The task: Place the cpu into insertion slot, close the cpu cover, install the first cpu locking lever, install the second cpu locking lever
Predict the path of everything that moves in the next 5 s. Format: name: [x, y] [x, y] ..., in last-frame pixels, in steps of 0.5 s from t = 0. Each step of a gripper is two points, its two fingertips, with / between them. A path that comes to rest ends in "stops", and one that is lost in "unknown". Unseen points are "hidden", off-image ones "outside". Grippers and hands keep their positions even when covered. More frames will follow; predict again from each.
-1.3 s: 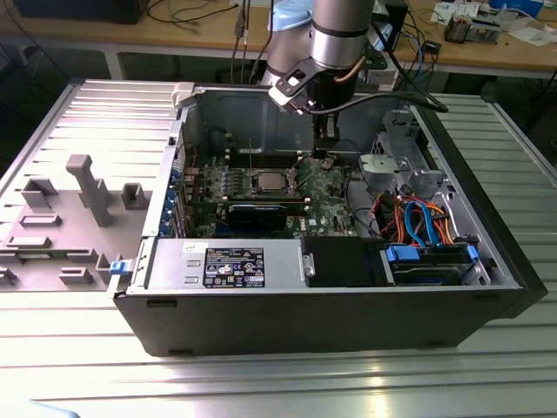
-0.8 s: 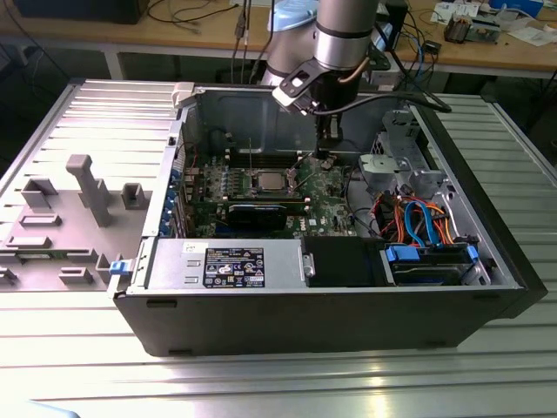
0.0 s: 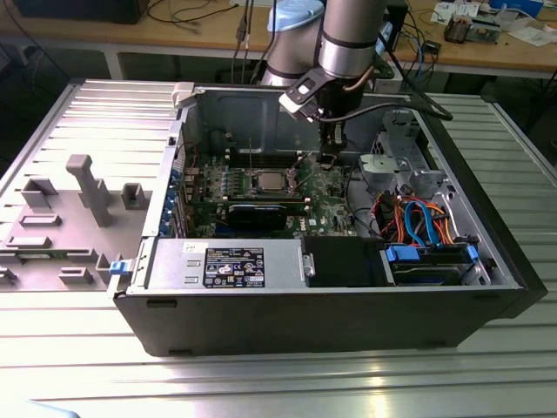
gripper: [324, 162]/[324, 162] [318, 162]/[318, 162] [318, 162]/[318, 162] [317, 162]/[317, 162] [316, 162]/[316, 162] [315, 162]/[315, 162] [314, 162]/[314, 162] stops

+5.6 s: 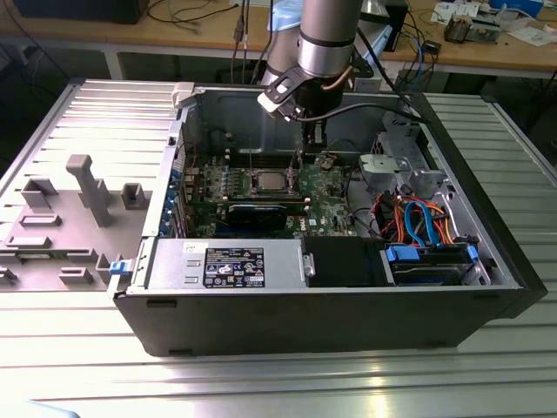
metal CPU cover: [292, 166] [292, 166] [292, 166] [291, 166] [286, 170] [275, 178] stops
gripper: [307, 162]/[307, 162] [307, 162]/[307, 162] [306, 162]/[306, 162] [305, 162]/[305, 162] [303, 162]/[303, 162] [300, 163]/[300, 162] [299, 163]/[299, 162] [287, 165]/[287, 164] [279, 166]/[279, 166] stops

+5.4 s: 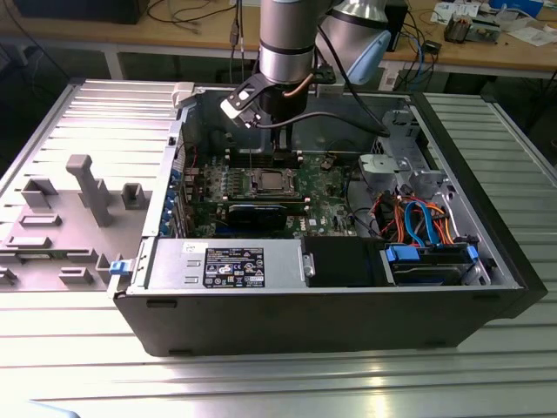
gripper: [278, 167]/[278, 166] [271, 171]/[271, 171] [263, 174]/[263, 174] [261, 179]/[261, 178] [261, 180]/[261, 180] [261, 180]/[261, 179] [270, 180]/[270, 180] stops

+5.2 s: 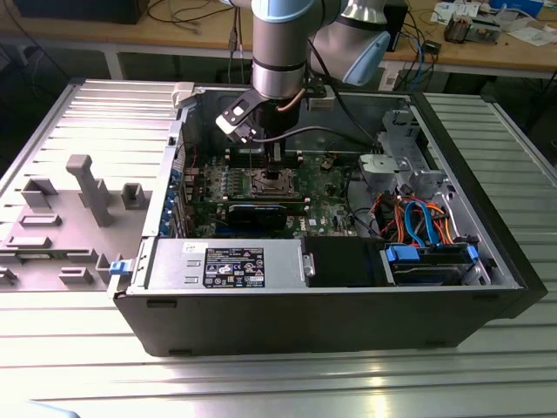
gripper: [272, 178]/[272, 178] [272, 178]/[272, 178] [272, 178]/[272, 178] [272, 174]/[272, 173] [273, 168]/[273, 168] [273, 163]/[273, 163] [273, 157]/[273, 157] stops

